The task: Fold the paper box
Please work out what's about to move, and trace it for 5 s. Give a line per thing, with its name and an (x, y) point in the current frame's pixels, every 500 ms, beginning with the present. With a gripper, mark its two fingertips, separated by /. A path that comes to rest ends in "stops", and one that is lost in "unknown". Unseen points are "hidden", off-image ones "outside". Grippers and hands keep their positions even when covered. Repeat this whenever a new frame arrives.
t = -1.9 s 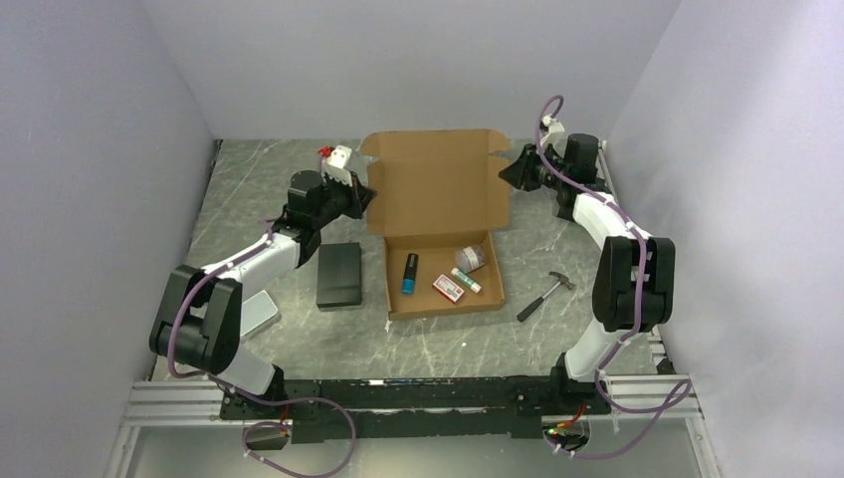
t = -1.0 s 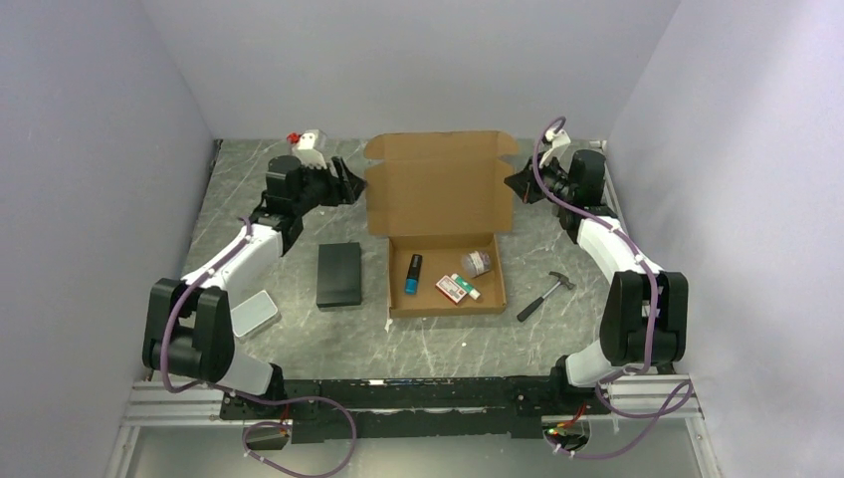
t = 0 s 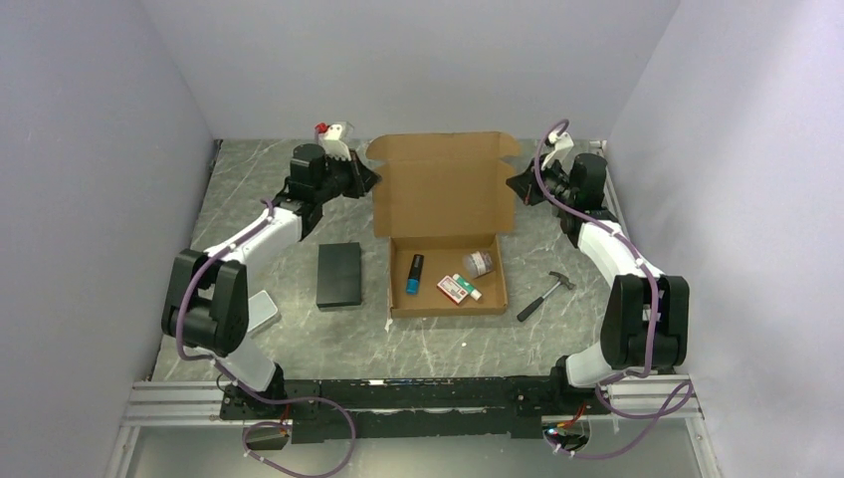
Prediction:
black and blue marker: (415, 273) (415, 267) (415, 260) (416, 258) (417, 256) (418, 256) (419, 260) (419, 261) (419, 261) (419, 257) (418, 253)
small red and white packet: (452, 289) (452, 282) (451, 275) (452, 273) (453, 272) (454, 272) (456, 275) (456, 276) (456, 276) (453, 264) (449, 251)
white and green glue stick: (467, 287) (466, 279) (466, 272) (467, 271) (468, 269) (470, 268) (474, 269) (474, 270) (473, 271) (476, 263) (479, 255)
small clear plastic jar: (477, 264) (477, 257) (477, 250) (478, 248) (478, 246) (479, 245) (480, 247) (481, 249) (481, 251) (480, 245) (478, 239)
robot's left gripper: (380, 177)/(380, 177) (384, 183)/(384, 183) (385, 173)/(385, 173) (393, 166)/(393, 166) (391, 175)/(391, 175) (393, 182)/(393, 182) (393, 182)/(393, 182) (395, 181)/(395, 181) (396, 190)/(396, 190) (399, 202)/(399, 202) (399, 223)/(399, 223)
robot's right gripper: (508, 180)/(508, 180) (504, 183)/(505, 183) (503, 175)/(504, 175) (507, 170)/(508, 170) (507, 176)/(507, 176) (507, 184)/(508, 184) (507, 186)/(508, 186) (507, 186)/(508, 186) (507, 187)/(508, 187) (507, 196)/(509, 196) (506, 216)/(508, 215)

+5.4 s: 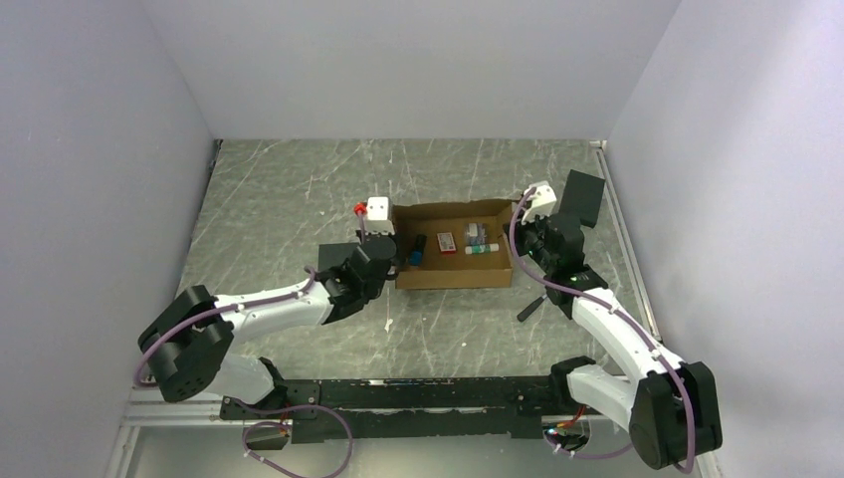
brown cardboard box: (454, 244) (451, 255) (450, 261) (449, 262) (448, 262) (448, 263) (449, 265) stops
robot's left gripper: (398, 232)/(398, 232) (396, 246)/(396, 246) (395, 255)/(395, 255) (394, 259)/(394, 259) (394, 262)/(395, 262) (385, 268)/(396, 269) (361, 272)/(390, 285) (368, 261)/(398, 274) (378, 262)/(402, 267) (378, 272)/(403, 277) (380, 272)/(405, 276)
robot's right gripper: (504, 224)/(506, 224) (496, 247)/(505, 242) (504, 266)/(519, 252) (515, 305)/(526, 265) (484, 266)/(489, 226) (479, 257)/(479, 256) (480, 266)/(480, 266) (479, 282)/(479, 281) (479, 296)/(479, 285) (481, 308)/(479, 284) (486, 301)/(487, 274)

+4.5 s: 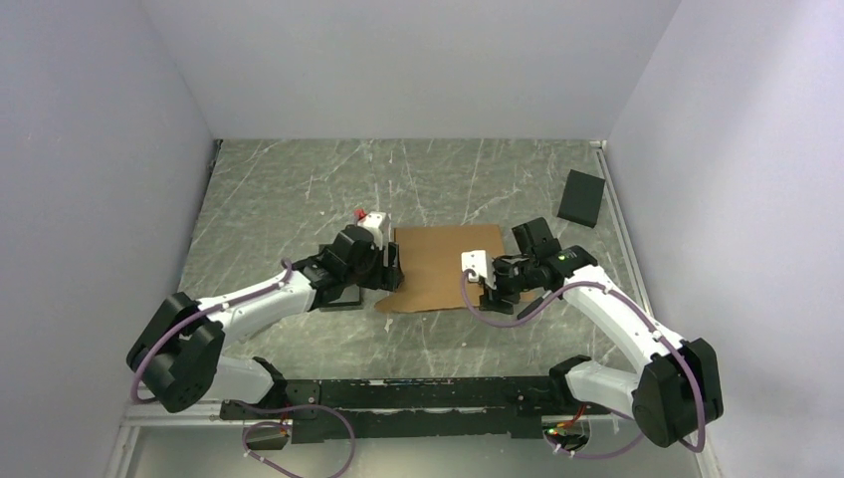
robot's left gripper: (378, 272)/(403, 277) (380, 272)/(405, 276) (380, 272)/(405, 275) (380, 273)/(406, 276) (377, 273)/(403, 274) (385, 283)/(404, 282) (386, 271)/(402, 268) (388, 252)/(402, 249) (387, 249)/(400, 248) (373, 268)/(386, 271) (369, 288)/(381, 287)
robot's right gripper: (481, 308)/(479, 284) (486, 301)/(487, 274) (500, 265)/(502, 262) (500, 271)/(503, 267) (498, 271)/(509, 260) (497, 271)/(511, 263) (494, 239)/(499, 237) (495, 221)/(505, 213) (453, 287)/(454, 257) (479, 286)/(481, 244) (473, 314)/(470, 281)

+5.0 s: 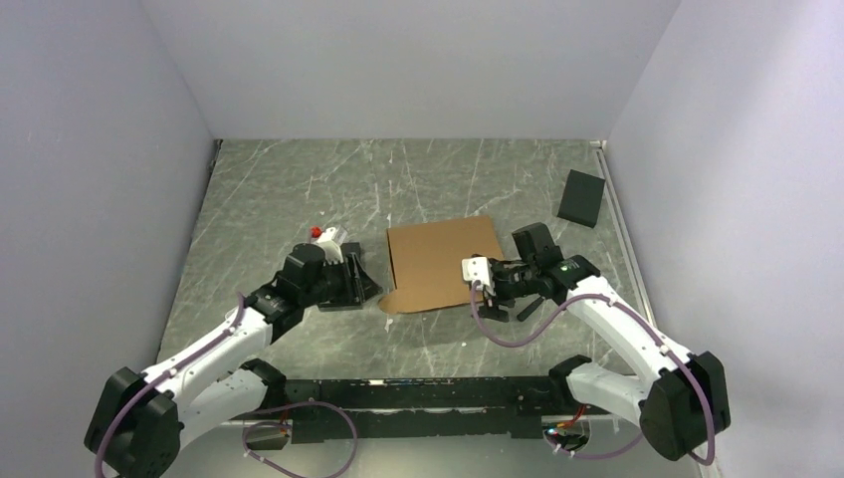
robot's left gripper: (369, 289)/(381, 288) (374, 295)/(386, 293) (380, 301)/(390, 299) (383, 304)/(393, 301) (378, 305)/(390, 303) (360, 288)/(386, 280) (380, 278)/(402, 267) (392, 276)/(403, 270) (394, 275)/(403, 269) (387, 281)/(404, 270) (389, 282)/(406, 268)
robot's right gripper: (473, 314)/(469, 282) (472, 312)/(469, 280) (472, 313)/(468, 281) (471, 312)/(468, 280) (467, 313)/(464, 275) (471, 319)/(468, 279) (471, 321)/(466, 286) (470, 288)/(480, 255) (490, 252)/(515, 250) (495, 259)/(502, 262) (498, 259)/(503, 263)

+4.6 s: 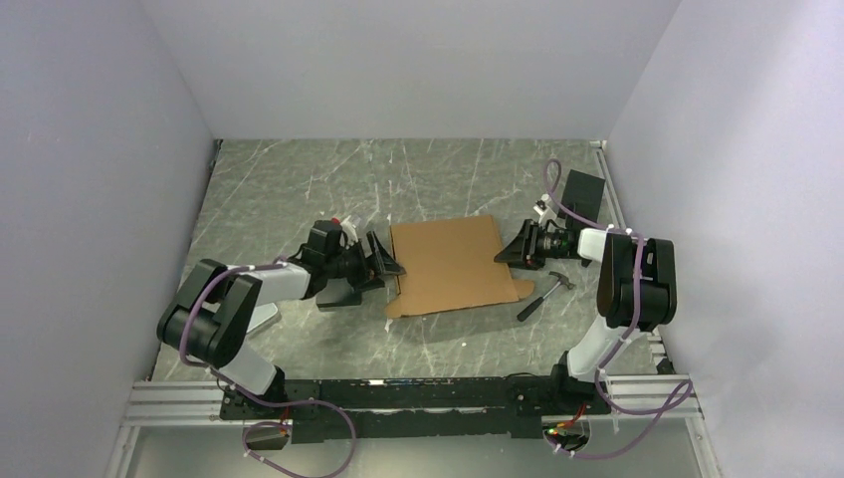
brown cardboard box: (452, 265) (455, 264) (457, 262) (459, 259) (459, 257) (458, 257) (457, 256) (456, 256) (455, 255) (452, 251) (446, 244)
robot's left gripper: (384, 282)/(403, 270) (393, 282)/(409, 267) (400, 275)/(410, 261) (401, 273)/(410, 259) (401, 272)/(412, 257) (385, 289)/(407, 275) (394, 286)/(411, 270) (408, 277)/(419, 261) (409, 276)/(416, 264) (407, 273)/(415, 258) (402, 265)/(409, 244)
robot's right gripper: (497, 259)/(502, 263) (498, 259)/(503, 263) (502, 258)/(506, 262) (503, 258)/(507, 262) (504, 258)/(507, 261) (503, 258)/(506, 262) (503, 258)/(506, 262) (502, 258)/(506, 262) (502, 257)/(510, 263) (508, 236)/(529, 216) (461, 282)/(460, 240)

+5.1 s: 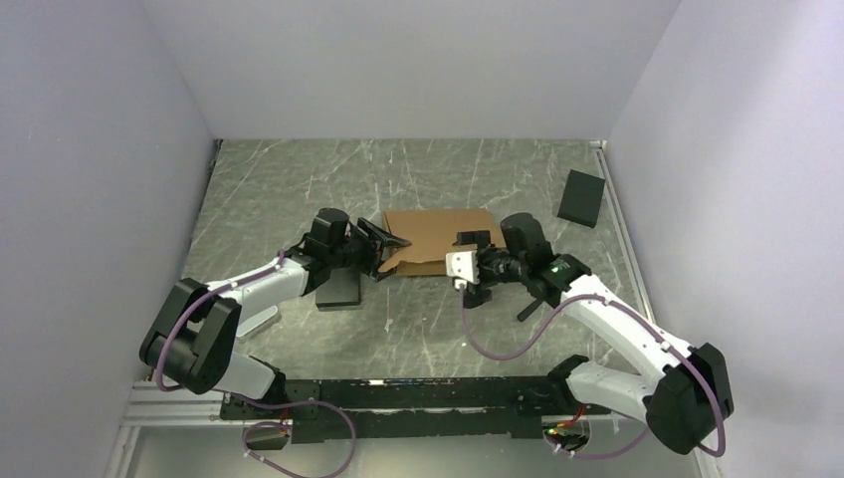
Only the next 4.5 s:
brown cardboard box: (444, 243) (444, 239) (442, 234) (439, 219) (435, 211) (434, 238) (434, 248) stops
robot's left gripper: (402, 264)/(408, 243) (401, 261)/(405, 238) (392, 262)/(397, 229) (341, 238)/(361, 217) (337, 255)/(363, 246) (346, 260)/(373, 250) (371, 245)/(399, 239) (413, 247)/(436, 247) stops
robot's right gripper: (457, 286)/(454, 245) (448, 267)/(449, 236) (448, 256)/(450, 234) (453, 230)/(462, 209) (447, 213)/(457, 209) (451, 228)/(457, 236) (453, 233)/(461, 242) (457, 240)/(473, 247) (481, 233)/(507, 223) (495, 302)/(490, 270)

